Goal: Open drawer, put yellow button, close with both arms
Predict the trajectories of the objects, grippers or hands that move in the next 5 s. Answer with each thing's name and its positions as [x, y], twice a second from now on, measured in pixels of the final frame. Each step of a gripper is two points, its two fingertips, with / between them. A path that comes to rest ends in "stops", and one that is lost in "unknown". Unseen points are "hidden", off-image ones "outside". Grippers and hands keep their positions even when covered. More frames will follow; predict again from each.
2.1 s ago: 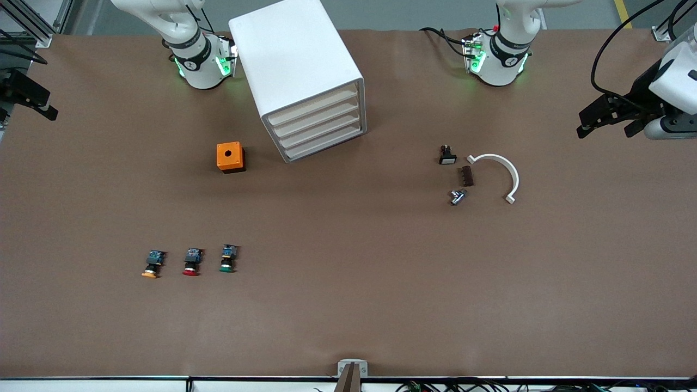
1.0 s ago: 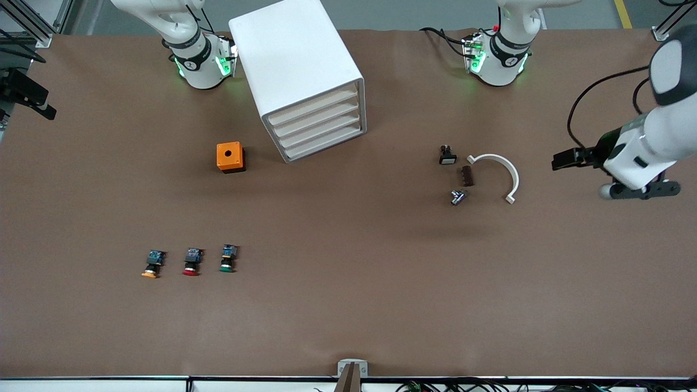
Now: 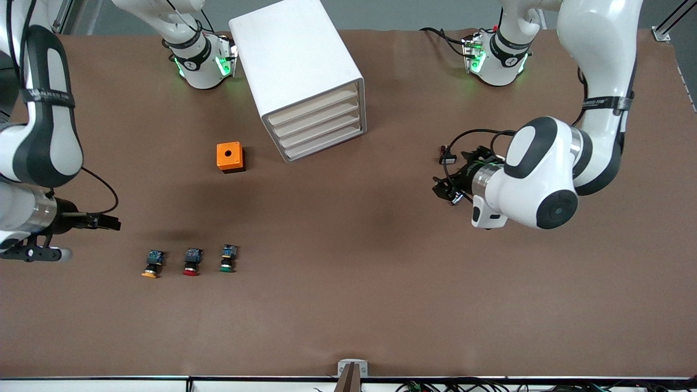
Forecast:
yellow push button: [154, 264] [154, 264] [154, 264] [154, 264] [153, 263] [148, 246] [143, 229] [169, 197] [246, 166] [300, 148] [322, 143]
white cabinet drawer: [297, 64] [297, 64] [297, 64] [297, 64] [297, 64] [299, 68] [300, 71] [307, 86] [317, 108] [322, 118] [323, 120]
robot's left gripper: [436, 179]/[461, 155] [398, 169]/[408, 138] [359, 145]/[361, 117] [348, 131]/[347, 116] [337, 117]/[336, 104] [334, 95]/[334, 87] [335, 92]/[335, 89] [343, 109]/[342, 106] [355, 128]/[355, 125] [365, 141]/[364, 135] [361, 156]/[369, 132]
robot's right gripper: [83, 224]/[117, 226] [108, 245]/[138, 248] [132, 253]/[159, 256] [142, 255]/[169, 258] [147, 256]/[167, 258] [149, 258]/[161, 259] [140, 231]/[153, 235] [174, 183]/[186, 192] [260, 155]/[270, 166] [308, 135]/[316, 146] [337, 133]/[344, 144]

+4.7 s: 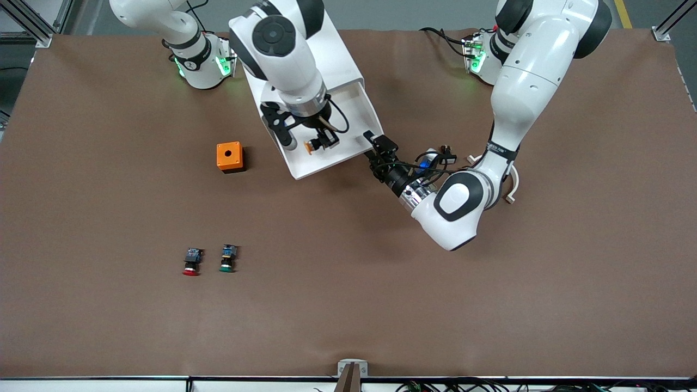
yellow push button: [319, 143] [324, 143] [329, 143] [333, 142] [333, 142] [333, 142] [332, 139] [328, 130] [318, 112] hidden hidden
white cabinet drawer: [323, 120] [323, 120] [323, 120] [323, 120] [323, 120] [323, 120] [322, 118] [318, 109] [309, 89] [302, 75] [298, 66]
robot's left gripper: [363, 147]/[365, 133] [364, 168]/[378, 140] [376, 188]/[396, 161] [370, 205]/[393, 181] [368, 220]/[395, 200] [349, 202]/[379, 188] [333, 179]/[363, 168] [326, 160]/[355, 146] [316, 143]/[344, 129] [309, 132]/[336, 116] [305, 128]/[330, 111]
robot's right gripper: [326, 134]/[333, 145] [340, 131]/[347, 143] [338, 132]/[344, 143] [327, 130]/[342, 156] [252, 160]/[278, 183] [155, 183]/[190, 194] [86, 176]/[125, 178] [55, 167]/[98, 168] [46, 166]/[88, 168] [42, 165]/[86, 167] [34, 161]/[78, 165]

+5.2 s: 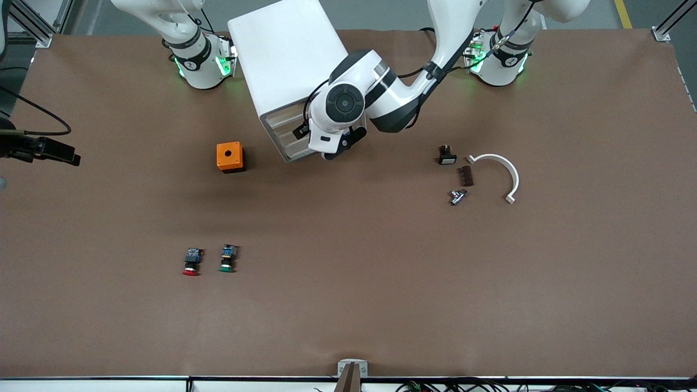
robot's left gripper: [302, 130]/[327, 112] [301, 129]/[325, 111] [300, 130]/[324, 112] [315, 162]/[339, 142] [381, 194]/[408, 174] [451, 215]/[478, 197] [495, 207]/[525, 194] [562, 168]/[597, 162] [583, 142]/[619, 139] [589, 155]/[629, 152] [589, 163]/[633, 161]
robot's right gripper: [34, 157]/[77, 160] [15, 133]/[58, 137] [27, 127]/[70, 128] [29, 125]/[72, 127] [34, 120]/[78, 120] [32, 119]/[76, 120] [26, 116]/[70, 118] stops

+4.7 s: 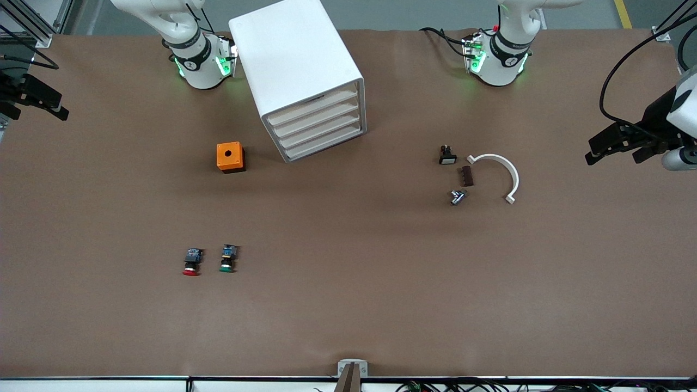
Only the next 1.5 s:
robot's right gripper: [21, 115]/[66, 116] [30, 115]/[75, 115] [40, 115]/[85, 113] [43, 114]/[88, 112]

